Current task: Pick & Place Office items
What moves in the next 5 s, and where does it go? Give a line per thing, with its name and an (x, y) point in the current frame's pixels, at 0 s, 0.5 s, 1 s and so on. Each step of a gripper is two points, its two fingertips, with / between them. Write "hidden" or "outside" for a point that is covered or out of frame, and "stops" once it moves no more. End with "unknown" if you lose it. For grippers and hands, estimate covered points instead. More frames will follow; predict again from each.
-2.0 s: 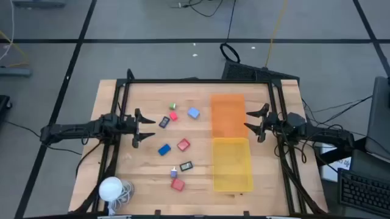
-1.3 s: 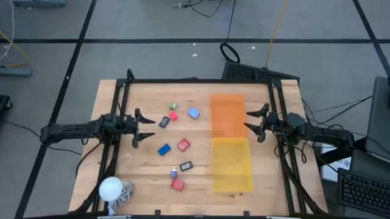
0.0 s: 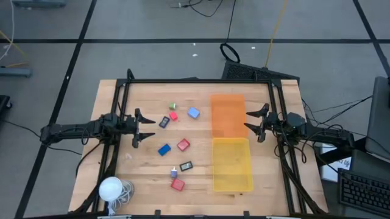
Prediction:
robot's left gripper: (156, 123)/(156, 133) (156, 123)/(156, 133) (154, 119)/(153, 129) (155, 113)/(156, 122) (160, 114)/(165, 121) (163, 116)/(170, 122) (157, 117)/(167, 122) (159, 122)/(169, 127) (156, 125)/(165, 130) (164, 123)/(167, 126) (176, 116)/(179, 119)

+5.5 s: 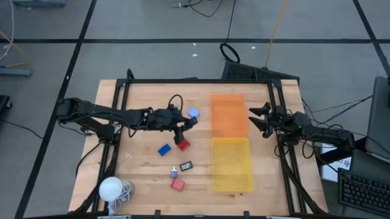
purple ink pad: (193, 122) (200, 126) (204, 124) (204, 123) (204, 124) (204, 130) (204, 140) (204, 145) stops
robot's left gripper: (191, 121)/(193, 126) (199, 125)/(200, 131) (203, 122)/(204, 129) (203, 121)/(204, 128) (203, 122)/(204, 129) (204, 124)/(205, 131) (204, 127)/(204, 130) (202, 131)/(202, 132) (200, 139)/(202, 148) (203, 141)/(206, 150) (202, 140)/(205, 150)
robot's right gripper: (247, 119)/(247, 111) (246, 118)/(246, 112) (240, 122)/(239, 115) (221, 134)/(221, 123) (207, 133)/(207, 120) (205, 130)/(205, 118) (205, 129)/(205, 123) (206, 128)/(206, 125) (218, 129)/(218, 117) (218, 132)/(217, 117) (218, 132)/(217, 118)

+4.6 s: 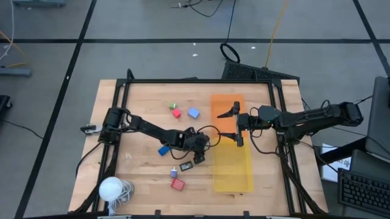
red ink pad: hidden hidden hidden (183, 145) (181, 146) (178, 148) (175, 150) stops
robot's left gripper: (201, 141)/(205, 150) (203, 140)/(207, 149) (205, 134)/(208, 144) (203, 131)/(207, 141) (183, 130)/(188, 139) (184, 138)/(192, 144) (179, 138)/(187, 143) (171, 130)/(177, 138) (182, 130)/(183, 141) (183, 129)/(185, 135) (184, 131)/(186, 138)

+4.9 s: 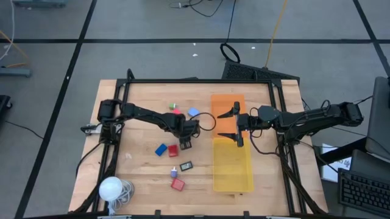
purple ink pad: hidden hidden hidden (201, 139) (202, 142) (202, 143) (210, 136) (222, 120) (229, 114) (230, 115) (233, 124)
robot's left gripper: (185, 132)/(187, 138) (185, 132)/(186, 137) (192, 128)/(193, 132) (200, 138)/(201, 143) (202, 140)/(203, 144) (204, 139)/(204, 143) (196, 120)/(197, 126) (197, 120)/(198, 126) (191, 113)/(193, 118) stops
robot's right gripper: (218, 132)/(217, 118) (218, 133)/(217, 118) (216, 140)/(214, 125) (205, 146)/(204, 133) (204, 147)/(203, 139) (204, 145)/(204, 143) (212, 138)/(212, 135) (224, 120)/(225, 118) (232, 114)/(232, 113) (231, 115)/(233, 112) (229, 118)/(231, 111)

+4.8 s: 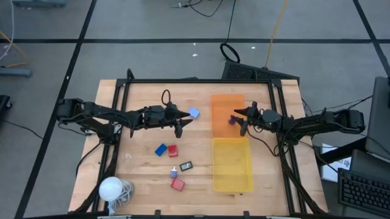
purple ink pad: (232, 120) (235, 131) stops
blue ink pad: (161, 150) (161, 150) (161, 150) (161, 150) (161, 150) hidden hidden hidden hidden hidden (172, 140)
robot's left gripper: (191, 115)/(193, 120) (189, 119)/(192, 123) (182, 144)/(182, 149) (157, 145)/(161, 149) (155, 149)/(159, 153) (159, 149)/(165, 155) (155, 151)/(161, 158) (156, 149)/(161, 156) (158, 151)/(161, 156) (158, 147)/(161, 151) (169, 138)/(172, 143)
robot's right gripper: (231, 115)/(233, 110) (230, 125)/(229, 117) stops

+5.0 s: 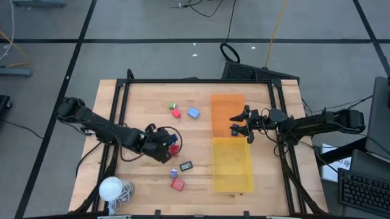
blue ink pad: (172, 140) (194, 136) (207, 142) (208, 146) (208, 149) (207, 151) (214, 142) (225, 126) (228, 121) (229, 122) (225, 127)
robot's left gripper: (169, 138)/(172, 143) (193, 136)/(195, 141) (206, 143)/(206, 148) (207, 148)/(207, 152) (206, 149)/(206, 153) (206, 146)/(206, 150) (202, 124)/(202, 130) (198, 125)/(200, 131) (195, 122)/(197, 126) stops
robot's right gripper: (230, 126)/(229, 119) (229, 127)/(229, 120) (224, 140)/(223, 130) (210, 150)/(208, 138) (208, 150)/(207, 143) (208, 152)/(208, 150) (213, 149)/(212, 147) (226, 128)/(226, 126) (230, 123)/(230, 121) (230, 122)/(230, 120) (228, 123)/(229, 116)

